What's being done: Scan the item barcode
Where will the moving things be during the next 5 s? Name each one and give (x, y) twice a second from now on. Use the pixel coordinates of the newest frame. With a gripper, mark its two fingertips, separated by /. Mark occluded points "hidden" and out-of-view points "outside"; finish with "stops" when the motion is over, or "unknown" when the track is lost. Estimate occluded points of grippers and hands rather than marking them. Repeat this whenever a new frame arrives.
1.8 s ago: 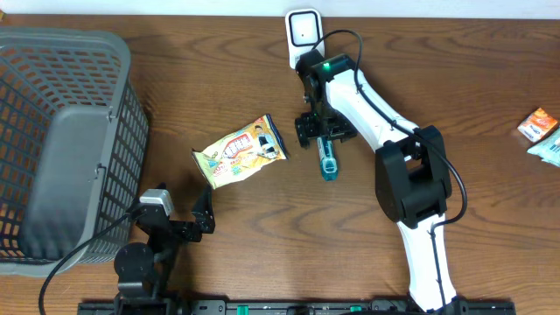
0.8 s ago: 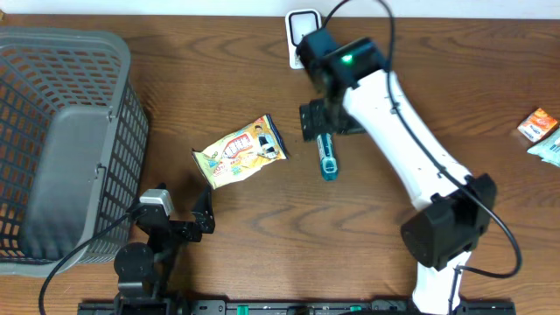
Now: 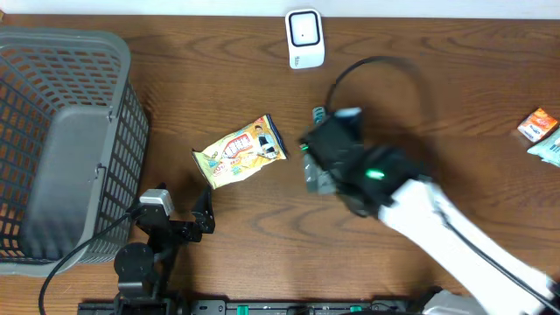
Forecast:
blue mouthwash bottle: (325, 144) (325, 144) (325, 144) (325, 144) (325, 144) (326, 134) (319, 136) (315, 144) (315, 146) (319, 117) (325, 79)
robot's right gripper: (317, 166)/(365, 161) (313, 158)/(357, 159) (304, 167)/(344, 167) (321, 170)/(348, 170) (328, 166)/(339, 166) (327, 166)/(339, 165) (323, 158)/(336, 154) (312, 192)/(321, 183) (321, 183)/(332, 175) (325, 147)/(338, 141) (344, 99)/(358, 96)

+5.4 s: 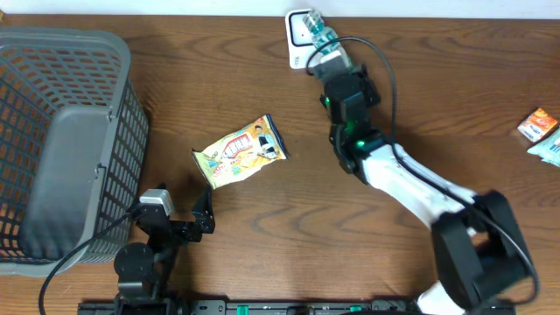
blue mouthwash bottle: (329, 48) (323, 35) (318, 23) (327, 20) (397, 14) hidden hidden hidden (538, 114) (521, 109) (505, 99)
pale teal packet: (549, 149) (549, 149) (549, 149) (549, 149) (549, 149) hidden (549, 149) (550, 152) (556, 161) (556, 161) hidden
robot's right gripper: (348, 71)/(360, 66) (328, 47)/(334, 39) (340, 33)/(344, 25) (349, 34)/(353, 27) (419, 19)/(430, 11) (504, 82)/(519, 82) (531, 124)/(544, 130) (529, 135)/(542, 142) (537, 140)/(558, 153) (510, 123)/(538, 141) (458, 71)/(478, 93)

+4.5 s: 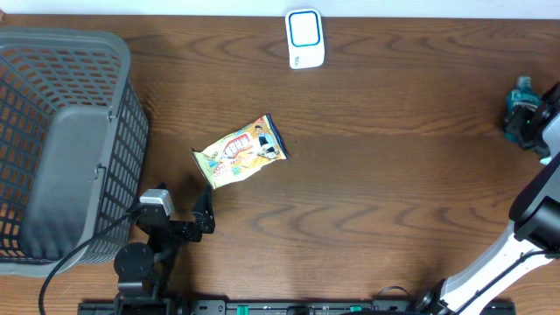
blue mouthwash bottle: (521, 109) (505, 99) stops
yellow and white snack bag: (241, 152) (241, 152) (239, 153) (238, 155) (237, 156) (238, 158) (237, 163) (234, 170) (234, 174) (233, 177) (231, 180)
robot's right gripper: (510, 123)/(538, 141) (458, 71)/(478, 93) (324, 82)/(337, 90) (259, 116)/(259, 116) (246, 168)/(246, 168) (242, 131)/(242, 131) (250, 149)/(250, 149) (232, 131)/(232, 131) (241, 171)/(241, 171) (224, 147)/(224, 147) (225, 183)/(225, 183)

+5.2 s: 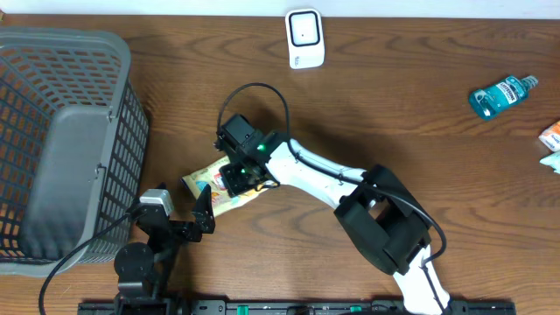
yellow and white snack bag: (230, 181) (320, 153) (321, 151) (322, 149) (312, 137) (298, 122) (291, 121) (291, 141) (291, 160) (298, 159) (304, 164)
robot's right gripper: (234, 187)/(234, 187) (320, 158)/(320, 158) (314, 124)/(356, 121) (291, 172)/(330, 155) (291, 171)/(322, 152) (304, 171)/(304, 171) (306, 118)/(306, 118) (291, 143)/(291, 143) (297, 155)/(297, 155) (311, 157)/(313, 157) (361, 153)/(371, 156)

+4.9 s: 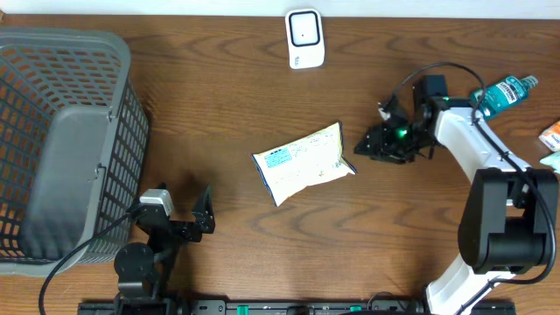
yellow and white snack bag: (304, 164) (304, 164) (311, 167) (329, 172) (335, 173) stops
robot's right gripper: (357, 151)/(371, 156) (349, 151)/(349, 151) (335, 162)/(335, 162) (367, 168)/(367, 168) (370, 147)/(370, 147) (372, 173)/(372, 173) (369, 155)/(369, 155) (372, 176)/(372, 176) (367, 149)/(367, 149) (381, 170)/(381, 170) (373, 159)/(373, 159)

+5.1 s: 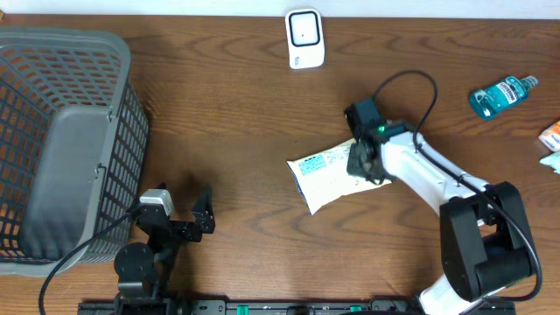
yellow and white snack bag: (339, 174) (333, 171) (333, 171) (332, 171) (328, 171) (327, 171) (327, 172) (327, 172) (327, 170) (326, 167) (326, 165)
robot's right gripper: (369, 171)/(369, 171) (360, 163)/(360, 163) (364, 149)/(364, 149) (364, 168)/(364, 168) (359, 145)/(359, 145) (358, 170)/(358, 170) (343, 139)/(354, 144) (346, 197)/(346, 197) (354, 193)/(356, 194) (370, 154)/(378, 157) (355, 142)/(379, 156)

